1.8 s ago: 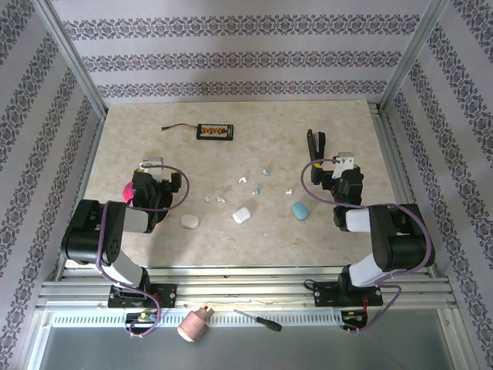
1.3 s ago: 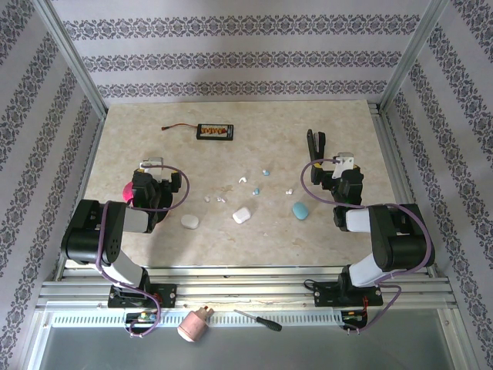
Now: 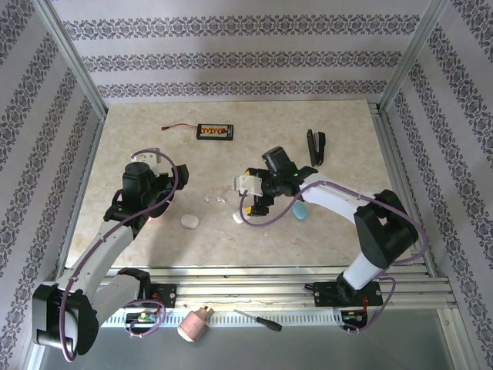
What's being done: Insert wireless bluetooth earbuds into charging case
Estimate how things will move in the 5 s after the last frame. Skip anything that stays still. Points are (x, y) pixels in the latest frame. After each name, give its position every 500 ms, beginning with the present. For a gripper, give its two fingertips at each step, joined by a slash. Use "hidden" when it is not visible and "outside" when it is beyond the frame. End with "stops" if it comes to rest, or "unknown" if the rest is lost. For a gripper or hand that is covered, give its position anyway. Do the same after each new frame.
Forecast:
white earbud charging case: (242, 215) (242, 215) (242, 215) (243, 207) (244, 193) (240, 179) (240, 178) (241, 178) (242, 181) (241, 184) (239, 189)
robot's left gripper: (158, 167)/(184, 165) (158, 168)/(184, 166) (159, 169)/(185, 167) (160, 169)/(186, 167) (182, 174)/(203, 173) (224, 177)/(235, 175) (236, 175)/(241, 175) (240, 176)/(242, 177) (242, 183)/(242, 187) (242, 184)/(243, 188) (243, 191)/(243, 197)
robot's right gripper: (244, 209)/(243, 182) (247, 221)/(243, 200) (244, 219)/(241, 203) (245, 217)/(243, 207) (246, 196)/(246, 185) (244, 183)/(246, 172) (241, 181)/(243, 170) (245, 183)/(249, 165) (250, 185)/(250, 174) (247, 184)/(247, 174) (247, 174)/(251, 162)

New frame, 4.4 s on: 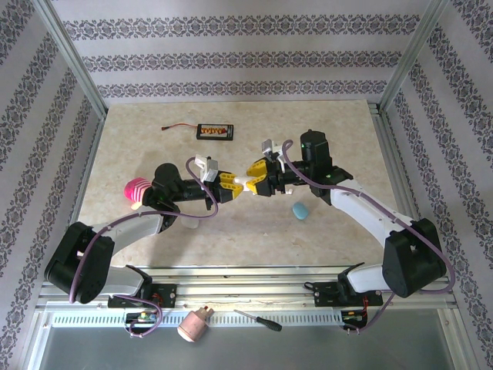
white earbud charging case: (241, 183) (239, 188) (237, 193) (214, 180) (185, 158) (163, 147) (157, 145) (155, 147) (152, 149) (158, 151) (173, 154)
robot's left gripper: (242, 184)/(243, 188) (242, 190)/(242, 195) (238, 197)/(239, 203) (215, 186)/(218, 190) (183, 157)/(187, 160) (162, 148)/(166, 150) (157, 147)/(161, 149) (156, 149)/(160, 150) (152, 151)/(157, 153) (156, 153)/(160, 155) (174, 158)/(178, 161)
robot's right gripper: (247, 185)/(247, 174) (247, 177)/(249, 167) (257, 156)/(271, 141) (255, 158)/(271, 155) (230, 182)/(245, 174) (214, 196)/(224, 186) (216, 198)/(224, 191) (213, 200)/(220, 193) (213, 202)/(219, 197) (219, 205)/(224, 201) (249, 220)/(254, 216)

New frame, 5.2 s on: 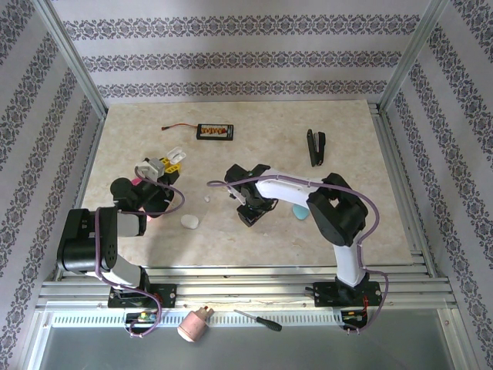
white earbud charging case: (176, 155) (168, 157) (167, 157) (167, 157) (170, 158) (183, 157) (211, 167) (227, 171) (228, 168) (227, 164) (226, 160)
white earbud: hidden (246, 212) (246, 212) (246, 213) (245, 213) (247, 201) hidden hidden hidden hidden (226, 160)
robot's left gripper: (176, 159)/(180, 162) (170, 161)/(174, 164) (167, 160)/(171, 163) (167, 160)/(172, 163) (170, 161)/(174, 165) (184, 159)/(187, 163) (221, 170)/(223, 175) (230, 173)/(231, 178) (230, 172)/(231, 176) (229, 169)/(231, 173) (228, 165)/(230, 169)
robot's right gripper: (248, 222)/(257, 215) (232, 208)/(242, 197) (238, 215)/(245, 206) (240, 217)/(244, 209) (240, 216)/(243, 212) (242, 197)/(245, 193) (234, 169)/(237, 166) (225, 166)/(227, 164) (221, 167)/(224, 164) stops

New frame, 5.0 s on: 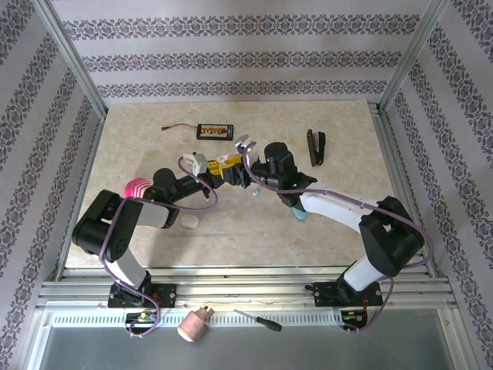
white earbud charging case: (226, 160) (226, 160) (227, 160) (227, 159) (227, 159) (221, 160) (209, 160) (206, 162) stops
white earbud: (226, 160) (226, 160) (226, 161) (226, 160) (226, 161) (220, 162) (208, 163) (205, 165) stops
robot's left gripper: (228, 165)/(230, 169) (228, 164)/(230, 168) (228, 163)/(230, 168) (228, 164)/(230, 168) (228, 165)/(230, 169) (226, 166)/(228, 170) (206, 163)/(209, 167) (206, 165)/(209, 169) stops
robot's right gripper: (219, 169)/(224, 163) (228, 164)/(241, 153) (224, 170)/(238, 159) (225, 167)/(238, 158) (226, 164)/(239, 155) (229, 162)/(244, 153) (240, 161)/(257, 157) (237, 173)/(249, 174) (237, 173)/(250, 171) (238, 179)/(251, 174) (246, 180)/(257, 175)

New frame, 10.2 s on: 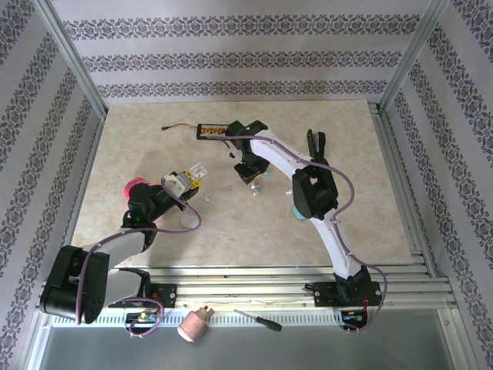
white earbud charging case: (198, 171) (200, 169) (199, 168) (199, 168) (199, 168) (203, 171) (209, 172) stops
white earbud: (198, 174) (200, 172) (199, 171) (199, 171) (199, 171) (203, 174) (208, 176) stops
white earbud: (255, 186) (255, 186) (256, 187) (256, 187) (257, 187) hidden (224, 171) (219, 173) (214, 174) (212, 173) (210, 171)
robot's left gripper: (197, 174)/(200, 178) (199, 172)/(202, 176) (198, 172)/(202, 176) (198, 171)/(201, 175) (198, 171)/(202, 175) (203, 175)/(206, 179) (209, 176)/(211, 180) stops
robot's right gripper: (248, 181)/(254, 177) (246, 177)/(255, 171) (249, 188)/(256, 181) (250, 189)/(255, 184) (250, 189)/(254, 185) (247, 171)/(251, 169) (229, 170)/(233, 168) (217, 172)/(220, 170) (216, 176)/(219, 174) (216, 176)/(220, 172) (216, 173)/(226, 166)

